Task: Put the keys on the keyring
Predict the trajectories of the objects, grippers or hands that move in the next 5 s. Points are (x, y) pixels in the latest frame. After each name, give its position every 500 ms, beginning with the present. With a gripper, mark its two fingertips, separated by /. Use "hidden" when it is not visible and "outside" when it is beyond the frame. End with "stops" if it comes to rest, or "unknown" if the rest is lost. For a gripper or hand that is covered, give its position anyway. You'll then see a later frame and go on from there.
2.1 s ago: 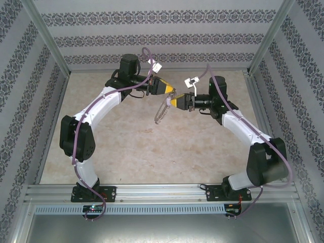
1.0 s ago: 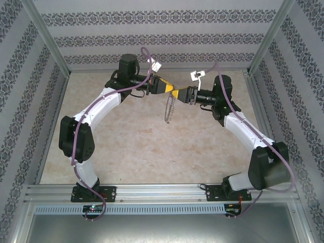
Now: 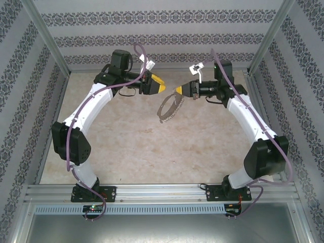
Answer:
metal plate with keyrings: (171, 106) (168, 106) (166, 107) (170, 110) (166, 111) (168, 109) (173, 108) (172, 106) (172, 104) (172, 103) (172, 100)
key with lavender tag: (175, 99) (174, 100) (172, 101) (172, 102) (170, 104) (172, 103) (175, 101) (175, 99) (175, 98) (174, 96) (176, 95)
robot's left gripper: (164, 84)/(165, 88) (160, 87)/(161, 91) (165, 91)/(166, 93) (169, 93)/(169, 95) (171, 94)/(171, 94) (171, 94)/(171, 94) (173, 92)/(173, 92) (173, 90)/(173, 90) (174, 88)/(174, 88) stops
robot's right gripper: (176, 90)/(176, 90) (173, 95)/(173, 95) (173, 94)/(173, 94) (172, 94)/(172, 93) (172, 94)/(172, 94) (172, 93)/(174, 92) (182, 96)/(184, 94) (177, 95)/(179, 93) (175, 99)/(176, 99) (173, 100)/(173, 100) (176, 99)/(177, 99)

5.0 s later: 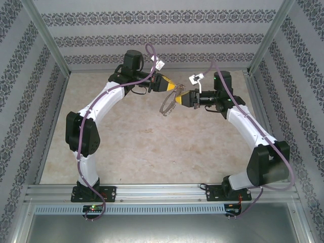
metal plate with keyrings: (172, 100) (173, 101) (173, 103) (169, 103) (170, 103) (175, 103) (174, 98) (173, 93) stops
key with lavender tag: (176, 95) (176, 96) (175, 97) (173, 96) (174, 97) (176, 99) (176, 92) (177, 85) stops
robot's left gripper: (174, 87)/(174, 87) (174, 87)/(174, 87) (175, 87)/(175, 87) (175, 86)/(175, 87) (175, 87)/(175, 87) (176, 87)/(176, 87) (176, 82)/(176, 82) (175, 72)/(175, 72) stops
robot's right gripper: (176, 100)/(177, 99) (181, 96)/(182, 94) (177, 92)/(178, 92) (175, 94)/(175, 93) (172, 95)/(173, 94) (182, 90)/(184, 88) (185, 88)/(187, 89) (184, 82)/(185, 83) (182, 76)/(183, 77) (177, 76)/(178, 76) (177, 75)/(177, 76)

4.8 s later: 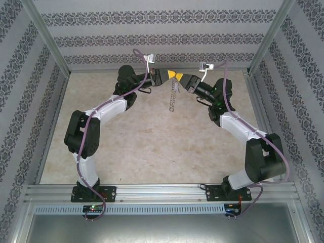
metal plate with keyrings: (173, 94) (173, 97) (171, 96) (171, 98) (171, 100) (171, 102) (173, 105) (171, 103) (172, 105) (173, 105) (174, 103)
key with lavender tag: (177, 87) (176, 86) (175, 90) (175, 92) (175, 93) (175, 95) (176, 95) (177, 96) (177, 95) stops
robot's left gripper: (174, 74)/(175, 74) (175, 74)/(175, 73) (168, 78)/(170, 78) (168, 81)/(169, 82) (171, 85)/(172, 86) (171, 85)/(172, 86) (172, 87)/(173, 87) (173, 87)/(174, 88) (174, 86)/(174, 86) (174, 86)/(174, 86) (176, 85)/(176, 85)
robot's right gripper: (177, 75)/(177, 76) (177, 75)/(177, 75) (176, 80)/(176, 80) (174, 86)/(175, 87) (175, 86)/(175, 86) (175, 86)/(175, 86) stops

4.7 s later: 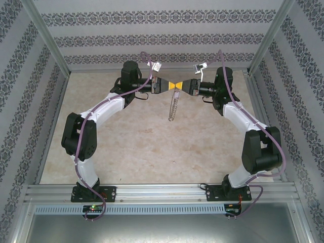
metal plate with keyrings: (174, 105) (174, 102) (175, 100) (173, 99) (170, 98) (168, 97) (168, 96) (170, 96) (170, 97) (168, 96) (167, 95)
key with lavender tag: (177, 95) (178, 91) (179, 88) (177, 91) (174, 94) (172, 97) (173, 92) (176, 91) (175, 92) (173, 92) (171, 90)
robot's left gripper: (174, 86)/(174, 86) (177, 83)/(177, 83) (177, 81)/(177, 81) (177, 80)/(177, 80) (177, 80)/(177, 80) (176, 79)/(176, 79) stops
robot's right gripper: (176, 86)/(176, 86) (178, 83)/(179, 84) (186, 85)/(188, 86) (179, 89)/(179, 89) (175, 91)/(175, 91) (170, 93)/(170, 93) (175, 93)/(176, 92) (187, 89)/(188, 88) (176, 91)/(177, 91) (176, 90)/(176, 89) (170, 88)/(170, 88)

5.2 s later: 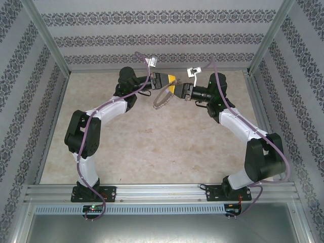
metal plate with keyrings: (166, 95) (171, 98) (171, 96) (171, 96) (170, 96) (170, 95) (174, 95) (174, 102) (174, 104) (174, 106) (173, 108)
key with lavender tag: (171, 89) (173, 91) (173, 90) (173, 90) (173, 89) (173, 89) (176, 89) (179, 93) (177, 97) (175, 100) (175, 101)
robot's left gripper: (175, 78)/(175, 78) (176, 79)/(176, 79) (176, 78)/(176, 78) (176, 77)/(176, 77) (176, 77)/(176, 77) (176, 76)/(176, 76) (175, 77)/(175, 76) (167, 80)/(168, 81) (173, 89)/(173, 90) stops
robot's right gripper: (169, 88)/(170, 88) (185, 86)/(186, 86) (181, 85)/(183, 87) (178, 84)/(179, 85) (177, 81)/(178, 82) (177, 81)/(177, 81) (178, 80)/(178, 80) (180, 86)/(180, 86) (179, 90)/(179, 90) (178, 92)/(178, 92) (177, 92)/(177, 92)

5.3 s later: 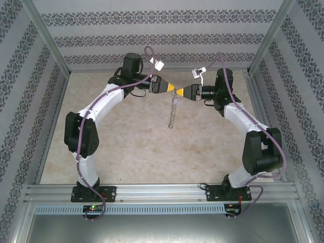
metal plate with keyrings: (173, 109) (171, 109) (171, 107) (172, 106) (172, 108) (171, 109) (172, 110) (173, 111) (174, 109) (176, 105) (174, 102)
key with lavender tag: (176, 101) (174, 97) (174, 99) (174, 100) (174, 99) (174, 99) (175, 99) (175, 100) (176, 98) (178, 94) (177, 92)
robot's right gripper: (177, 92)/(177, 92) (176, 93)/(176, 93) (176, 93)/(176, 93) (176, 93)/(176, 93) (176, 92)/(176, 92) (176, 92)/(176, 92) (176, 92)/(176, 92) (176, 93)/(176, 93) (182, 90)/(183, 90) (186, 98)/(189, 96) (181, 99)/(188, 96)

